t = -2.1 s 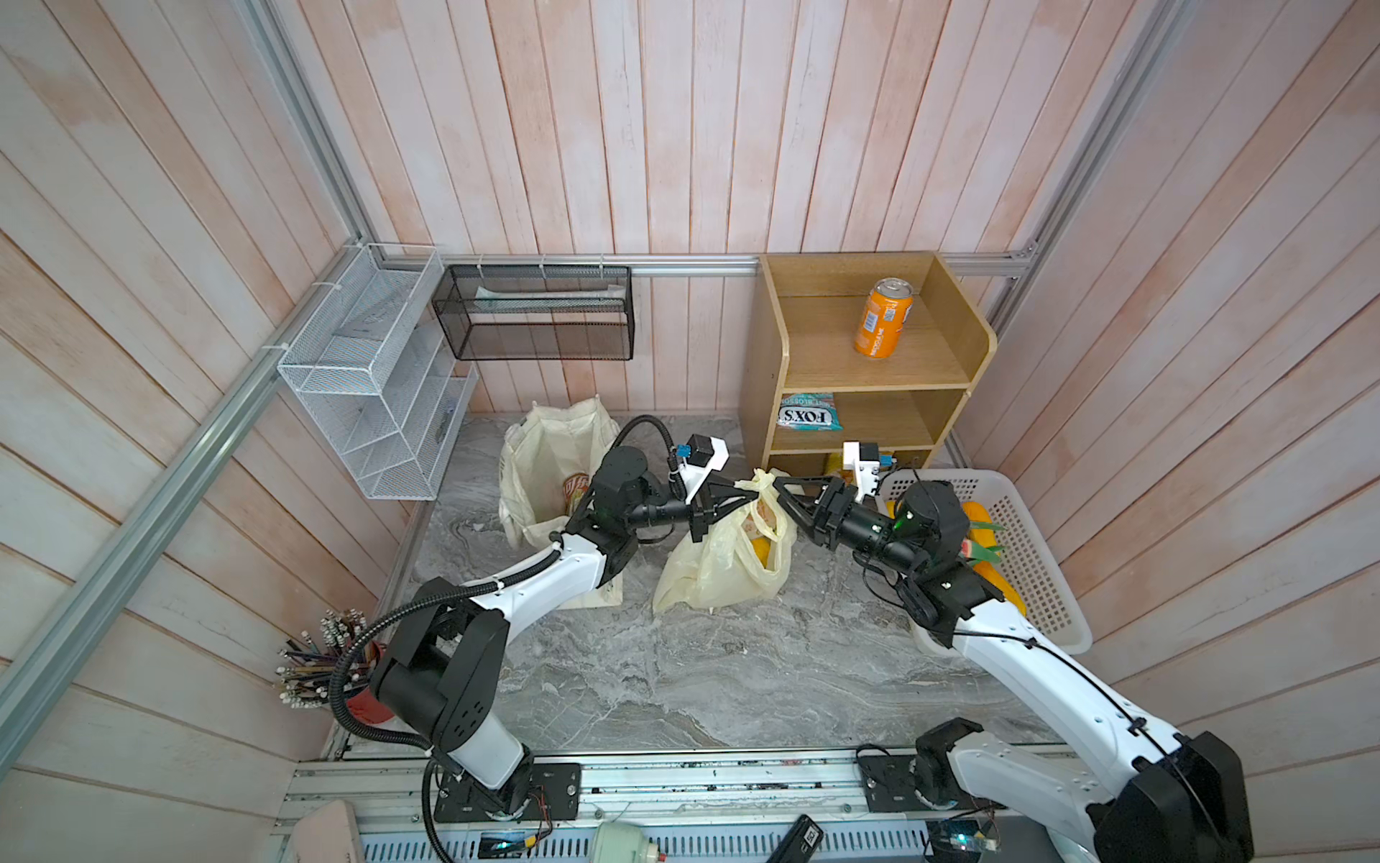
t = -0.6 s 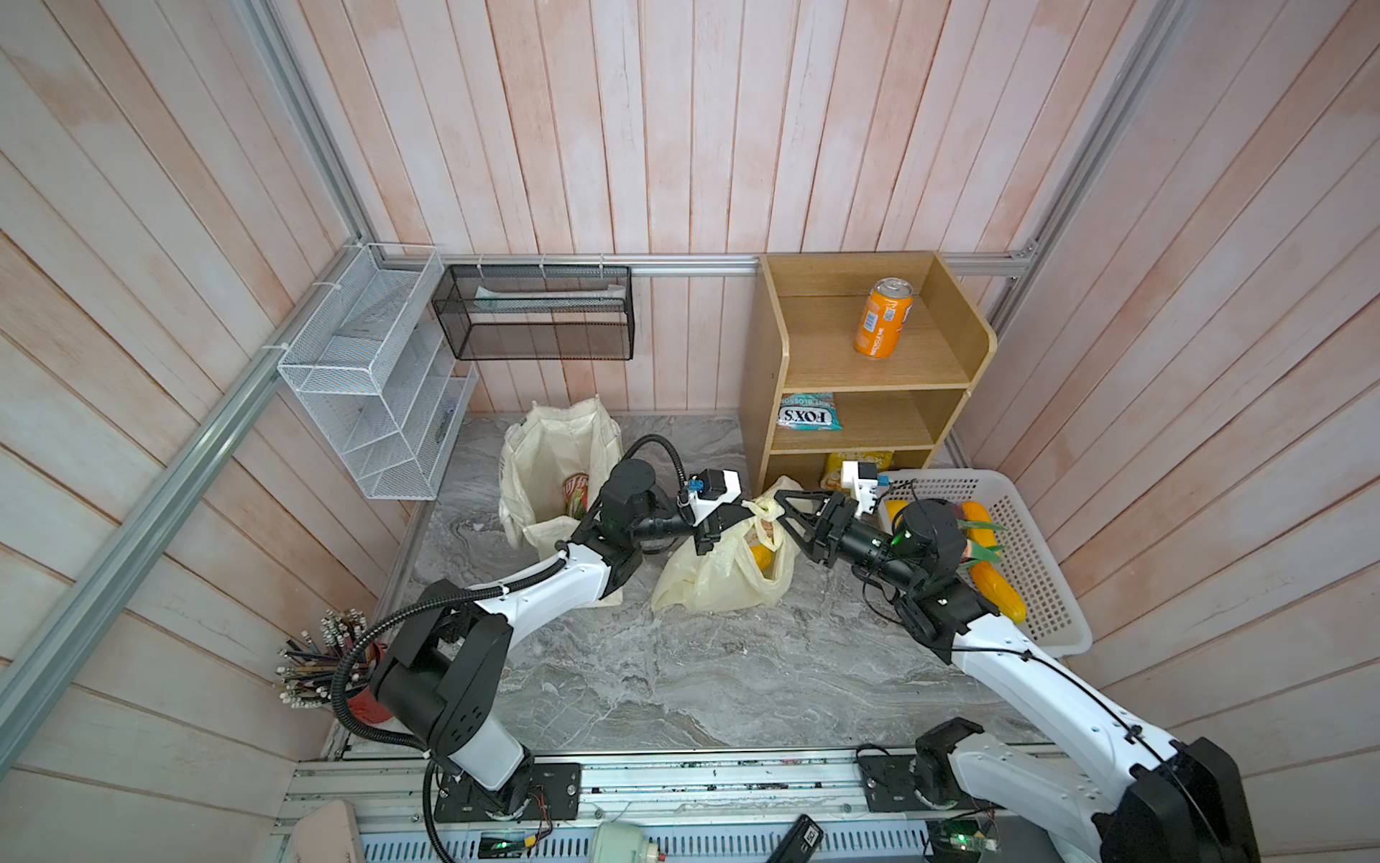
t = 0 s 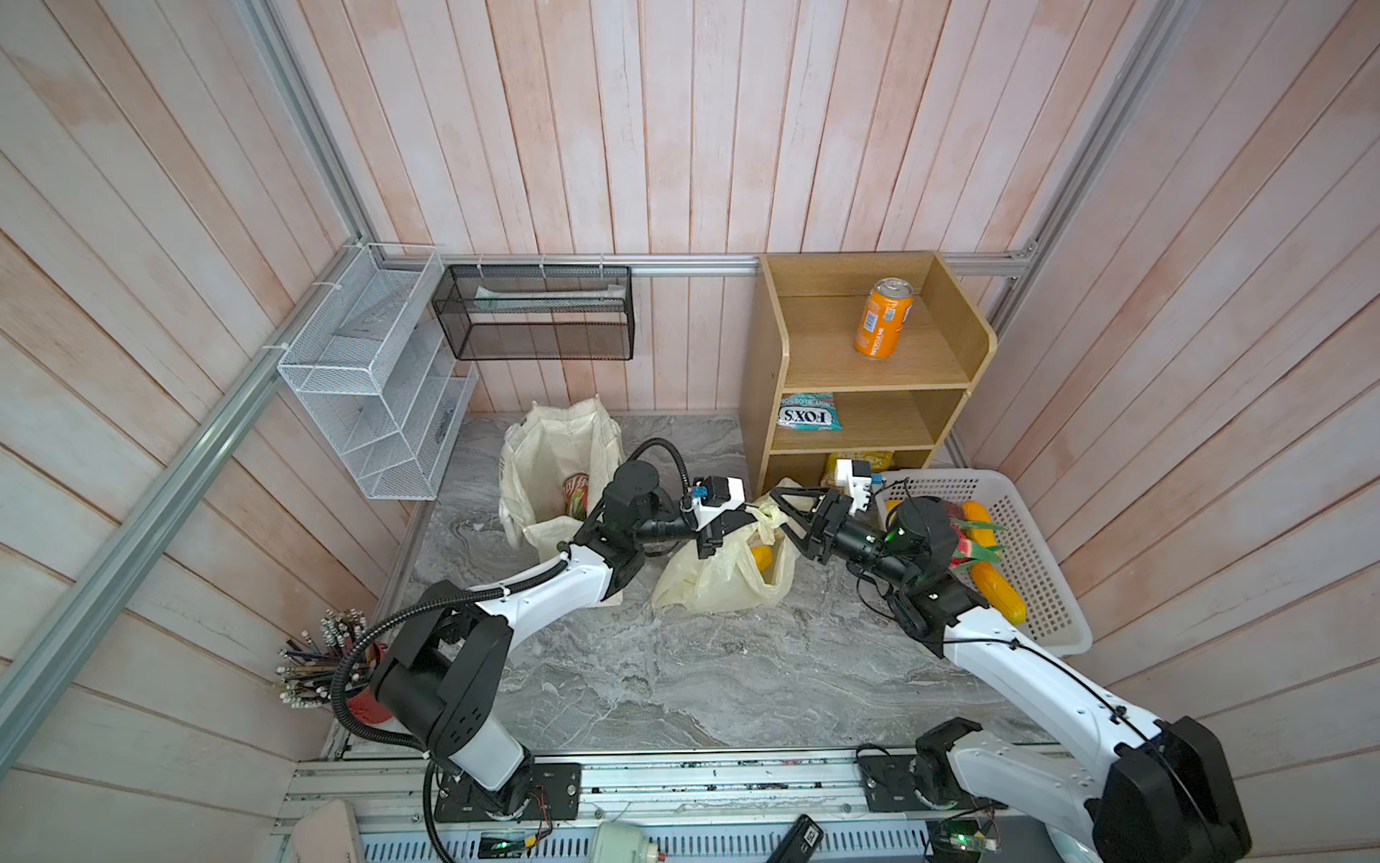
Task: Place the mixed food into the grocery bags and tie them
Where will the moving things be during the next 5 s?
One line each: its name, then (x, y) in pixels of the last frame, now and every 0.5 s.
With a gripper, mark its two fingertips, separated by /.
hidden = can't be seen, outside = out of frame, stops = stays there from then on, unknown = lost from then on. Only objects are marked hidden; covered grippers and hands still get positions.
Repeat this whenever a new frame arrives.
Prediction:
robot's left gripper: (767, 515)/(767, 515) (767, 515)/(767, 515) (767, 515)/(767, 515) (767, 516)/(767, 516) (768, 521)/(768, 521) (768, 530)/(768, 530) (774, 537)/(774, 537) (765, 547)/(766, 563) (746, 514)/(753, 528) (764, 517)/(771, 529) (768, 501)/(768, 501)

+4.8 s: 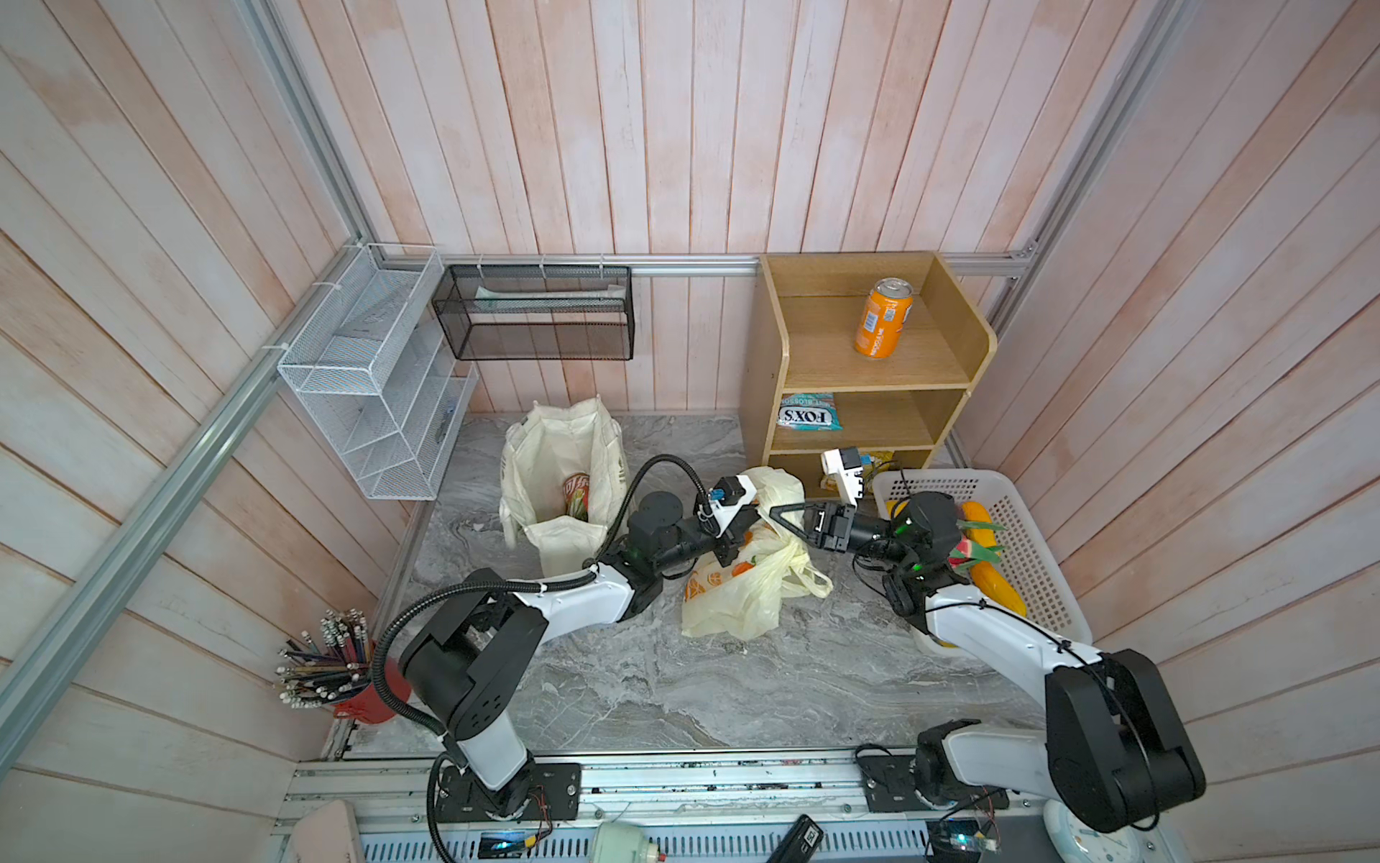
robot's left gripper: (768, 508)/(769, 510) (767, 492)/(767, 492) (783, 487)/(783, 487) (775, 493)/(778, 498) (733, 489)/(744, 501) (740, 507)/(748, 517) (762, 512)/(768, 523) (776, 515)/(781, 526) (756, 517)/(763, 528) (746, 515)/(752, 524) (758, 520)/(763, 529)

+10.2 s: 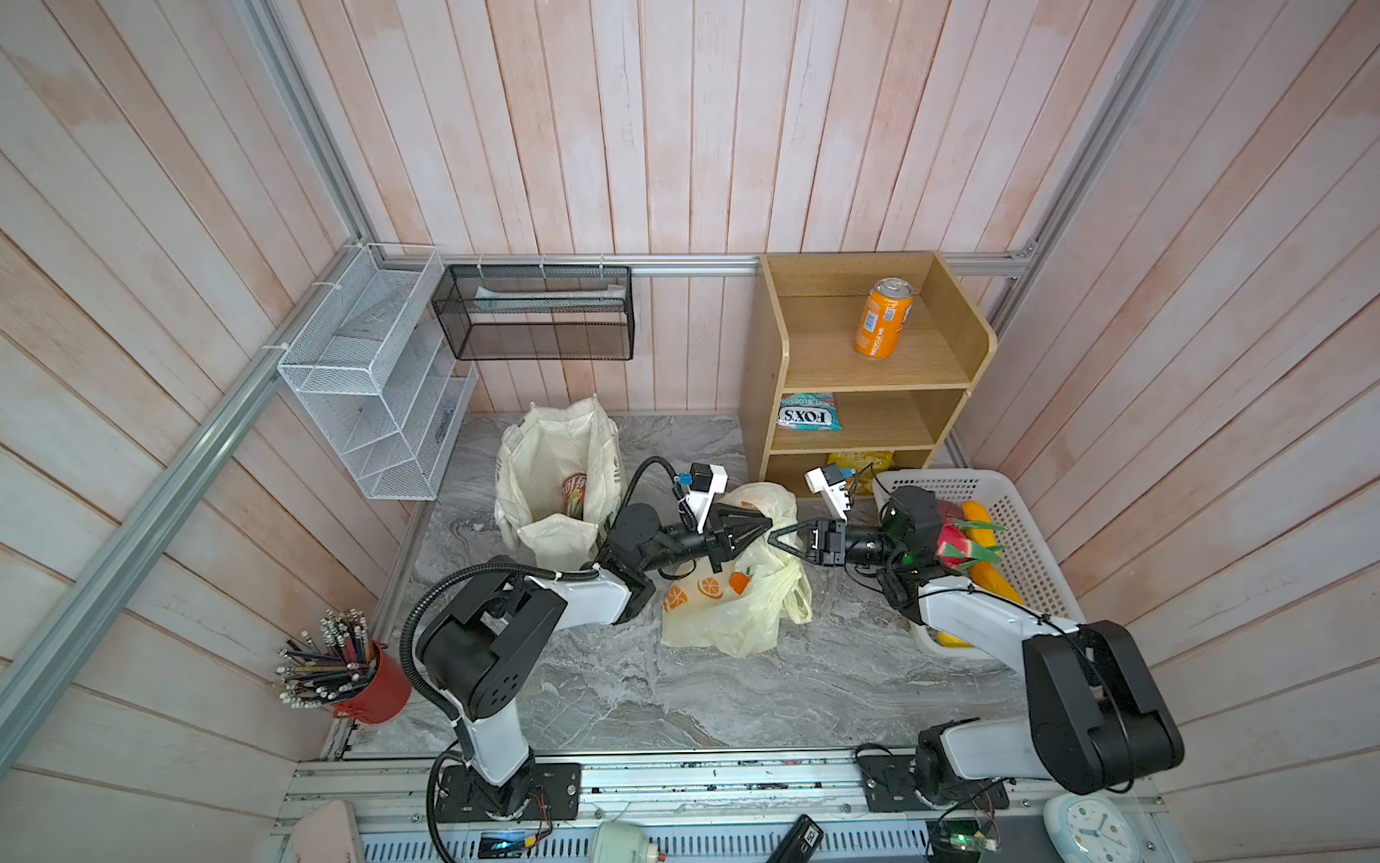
yellow plastic bag with orange print: (740, 576) (731, 578) (742, 579) (753, 582) (755, 584) (755, 585) (755, 585) (755, 585) (761, 581) (769, 576) (776, 572)
robot's left gripper: (769, 517)/(772, 522) (782, 516)/(785, 522) (768, 505)/(774, 518) (744, 509)/(751, 519) (734, 526)/(741, 537) (746, 519)/(752, 531) (752, 525)/(758, 538) (762, 529)/(768, 543) (769, 540)/(769, 540) (765, 535)/(765, 535) (762, 529)/(763, 533)
robot's right gripper: (768, 538)/(768, 538) (759, 540)/(759, 540) (764, 538)/(763, 538) (767, 535)/(767, 534) (765, 535)/(765, 534) (765, 535)/(764, 535) (765, 535)/(765, 535) (765, 535)/(765, 534) (766, 531)/(765, 531) (783, 521)/(777, 515) (789, 514)/(789, 513)

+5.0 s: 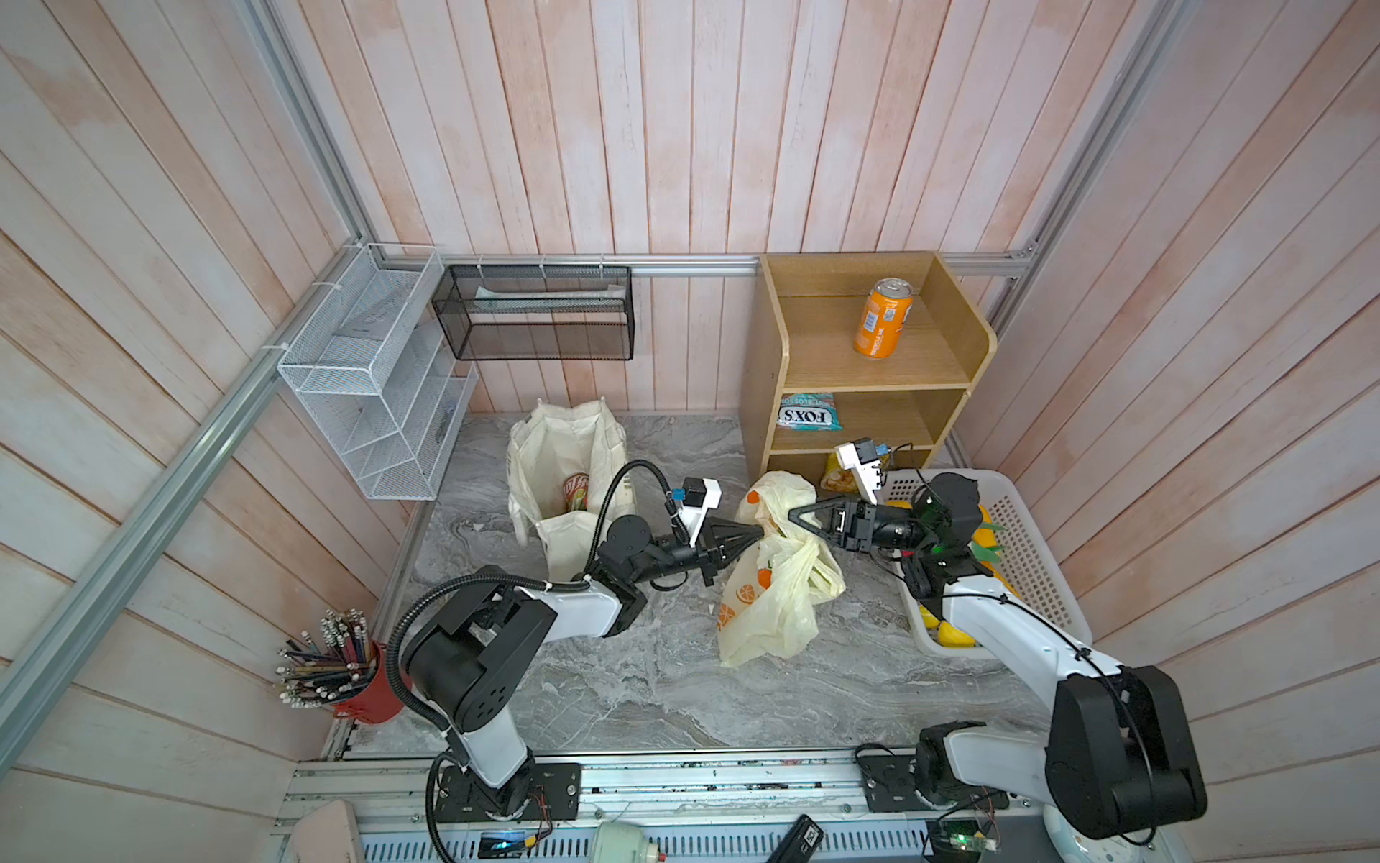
robot's right gripper: (790, 514)/(789, 512) (783, 520)/(783, 520) (782, 522)/(781, 522) (776, 526)/(776, 526) (771, 530)/(771, 530) (775, 530)/(771, 526) (788, 522)/(786, 518) (816, 502)/(820, 498) (833, 528)/(847, 528) (797, 557)/(814, 554) (814, 552)/(815, 552)

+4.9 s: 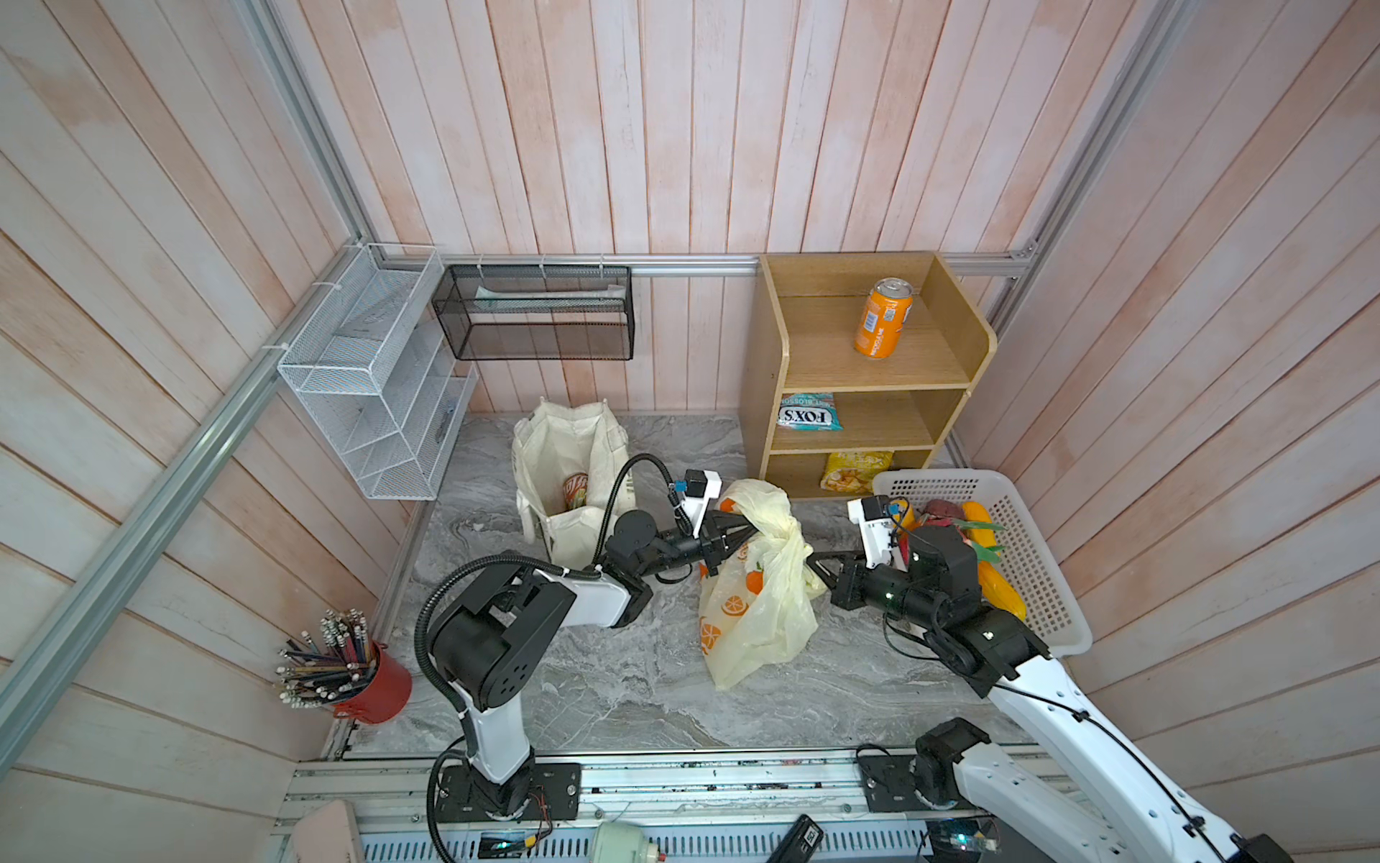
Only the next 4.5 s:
yellow plastic bag with orange print: (759, 587) (765, 585) (765, 585) (765, 583) (776, 577) (787, 579) (792, 584) (793, 573) (802, 559) (802, 560)
robot's left gripper: (762, 522)/(762, 522) (759, 520)/(759, 520) (759, 520)/(759, 520) (759, 519)/(759, 519) (756, 517)/(756, 517) (758, 533)/(758, 533) (772, 553)/(772, 553) (719, 506)/(719, 506) (720, 501)/(720, 501) (737, 491)/(748, 500)
robot's right gripper: (809, 557)/(810, 557) (820, 533)/(834, 534) (815, 555)/(832, 554) (822, 547)/(828, 547) (855, 509)/(856, 509) (856, 515)/(857, 515) (847, 518)/(848, 518) (868, 531)/(869, 532) (898, 548)/(899, 549) (896, 549)/(897, 550)

